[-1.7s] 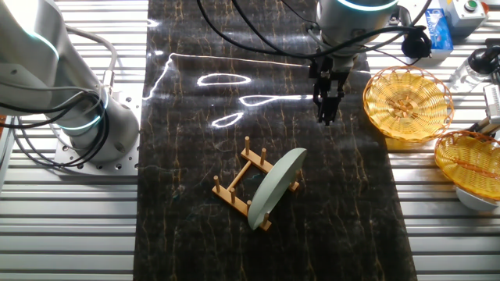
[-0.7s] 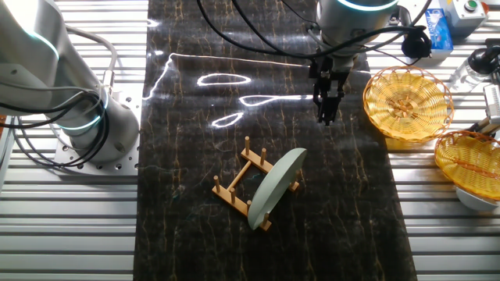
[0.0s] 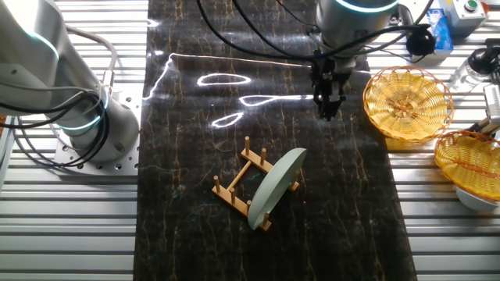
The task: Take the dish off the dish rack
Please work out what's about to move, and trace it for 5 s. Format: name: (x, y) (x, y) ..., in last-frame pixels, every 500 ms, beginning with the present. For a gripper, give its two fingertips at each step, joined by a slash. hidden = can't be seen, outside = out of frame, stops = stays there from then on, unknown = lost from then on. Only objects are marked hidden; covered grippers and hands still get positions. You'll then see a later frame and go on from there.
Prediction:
gripper: (316, 84)/(322, 117) (316, 96)/(321, 109) (321, 105)/(321, 105) (320, 118)/(320, 118) (308, 143)/(312, 149) (292, 152)/(312, 175) (284, 154)/(304, 178) (278, 157)/(294, 176) (280, 163)/(286, 171) stops

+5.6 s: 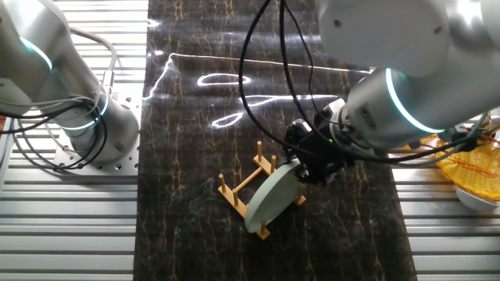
gripper: (284, 165)/(287, 169) (285, 166)/(287, 169) (287, 167)/(288, 170) (290, 168)/(291, 170) (291, 169)/(292, 171) (291, 169)/(293, 171) (292, 169)/(294, 171) (291, 168)/(292, 170) (290, 167)/(291, 169) (289, 165)/(290, 167) (284, 155)/(285, 157)

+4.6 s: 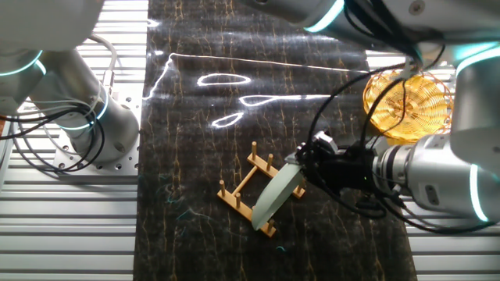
pale green plate: (279, 196) (273, 188) (266, 174) (263, 161) (278, 141) (297, 120) (310, 102) (321, 90) (331, 88) (340, 89) (348, 91)
gripper: (289, 163)/(290, 165) (282, 152)/(283, 155) (278, 139)/(279, 142) (271, 122)/(272, 125) (286, 103)/(287, 105) (302, 83)/(303, 85) (316, 64)/(316, 67) (321, 55)/(322, 57) (324, 51)/(325, 53) (329, 55)/(331, 57) (337, 58)/(338, 59)

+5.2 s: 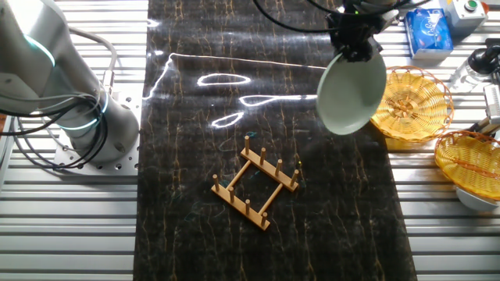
pale green plate: (352, 91) (359, 91) (365, 91) (371, 94) (376, 94) (374, 94) (375, 94) (379, 95) (393, 96) (405, 97) (410, 99)
gripper: (339, 59)/(341, 60) (344, 59)/(346, 61) (349, 60)/(351, 61) (355, 64)/(357, 65) (359, 64)/(361, 66) (359, 64)/(360, 65) (358, 64)/(360, 65) (360, 64)/(362, 65) (374, 65)/(376, 67) (386, 69)/(388, 70) (390, 71)/(392, 72)

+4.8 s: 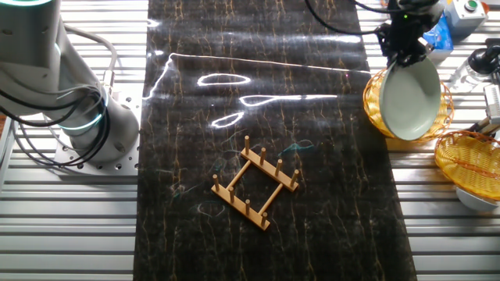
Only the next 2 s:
gripper: (391, 69)/(393, 70) (390, 72)/(392, 73) (386, 68)/(396, 75) (379, 60)/(397, 76) (363, 71)/(367, 76)

